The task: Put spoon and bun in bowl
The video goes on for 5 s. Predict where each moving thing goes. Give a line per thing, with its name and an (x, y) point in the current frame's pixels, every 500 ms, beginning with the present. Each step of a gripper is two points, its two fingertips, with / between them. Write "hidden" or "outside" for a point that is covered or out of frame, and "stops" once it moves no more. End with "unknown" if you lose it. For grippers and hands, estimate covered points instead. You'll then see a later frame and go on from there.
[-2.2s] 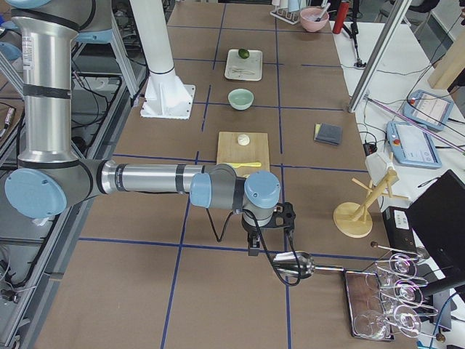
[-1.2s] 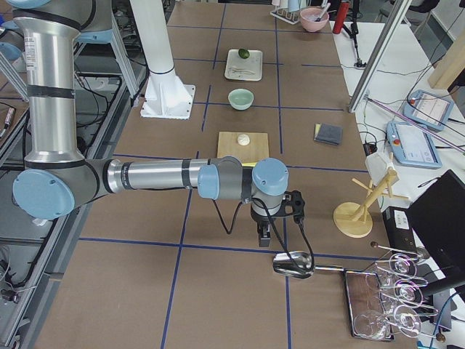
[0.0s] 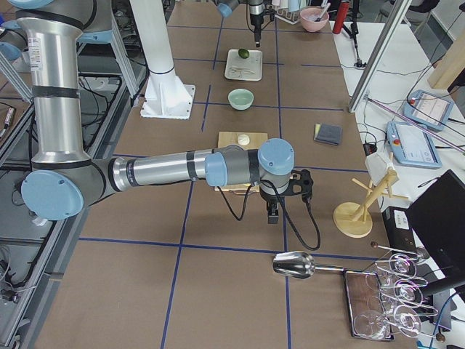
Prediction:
robot's left gripper: (259, 39)/(257, 47) (253, 56)/(252, 64) (251, 63)/(250, 71) (248, 65)/(247, 72) (246, 67)/(245, 74) (246, 70)/(245, 72) (246, 69)/(246, 71) (248, 66)/(248, 67) (252, 69)/(252, 70) stops
robot's right gripper: (271, 192)/(272, 218) (273, 171)/(272, 194) (270, 157)/(269, 178) (266, 153)/(265, 173) (264, 150)/(264, 169) (263, 146)/(263, 165) (263, 140)/(263, 158) (258, 134)/(258, 151) (250, 130)/(250, 145) (242, 134)/(242, 147) (242, 137)/(242, 146)

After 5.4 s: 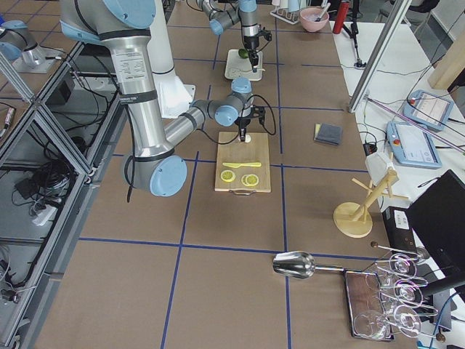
white bun: (246, 138) (247, 134) (249, 130) (250, 125) (250, 118) (247, 107) (243, 95) (241, 93) (240, 98) stops
white spoon: (251, 70) hidden hidden hidden hidden hidden hidden (248, 97) stops
robot's left gripper: (254, 72)/(255, 73) (257, 78)/(258, 78) (256, 88)/(256, 89) (252, 90)/(253, 92) (254, 79)/(258, 84) (265, 53)/(267, 60) (274, 34)/(275, 42) (277, 28)/(277, 37) (277, 28)/(277, 37) (278, 27)/(277, 36) (283, 13)/(280, 22)
robot's right gripper: (243, 138)/(243, 140) (245, 133)/(245, 135) (246, 129)/(246, 131) (248, 125)/(248, 127) (248, 117)/(248, 119) (240, 101)/(239, 103) (239, 92)/(238, 94) (240, 85)/(238, 95) (240, 83)/(238, 96) (242, 83)/(240, 96) (249, 90)/(248, 104)

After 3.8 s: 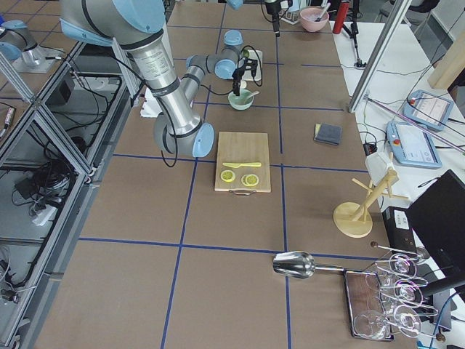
robot's left gripper: (277, 28)/(277, 37) (277, 28)/(277, 37) (280, 20)/(279, 30) outside/(281, 7) outside outside outside stops
robot's right gripper: (240, 83)/(238, 95) (240, 83)/(238, 96) (246, 86)/(244, 99) (257, 100)/(258, 113) (270, 126)/(274, 141) (277, 164)/(285, 182) (280, 198)/(288, 221) (275, 222)/(279, 248) (265, 229)/(265, 256) (260, 229)/(259, 256) (261, 228)/(260, 255)

